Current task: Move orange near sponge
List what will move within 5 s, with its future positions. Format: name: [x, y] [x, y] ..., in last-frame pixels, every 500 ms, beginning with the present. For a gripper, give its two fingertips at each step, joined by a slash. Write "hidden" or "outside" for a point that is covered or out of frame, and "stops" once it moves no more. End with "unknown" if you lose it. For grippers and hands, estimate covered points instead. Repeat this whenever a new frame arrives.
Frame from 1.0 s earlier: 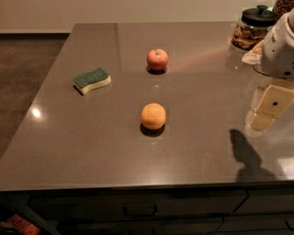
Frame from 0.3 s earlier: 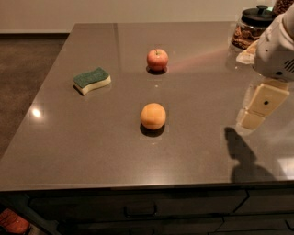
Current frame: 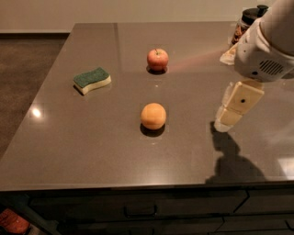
orange: [153, 116] [153, 116] [153, 116] [153, 116] [153, 116] [150, 112] [140, 104] [129, 95] [121, 91] [115, 88] [113, 87]
robot gripper: [221, 129]/[220, 114] [190, 130]/[191, 115] [164, 135]/[166, 119] [153, 138]/[156, 122] [147, 135]/[150, 122] [142, 126]/[146, 114] [131, 115]/[136, 104] [120, 105]/[124, 96] [113, 100]/[117, 91] [106, 96]/[111, 88] [103, 95]/[109, 87]

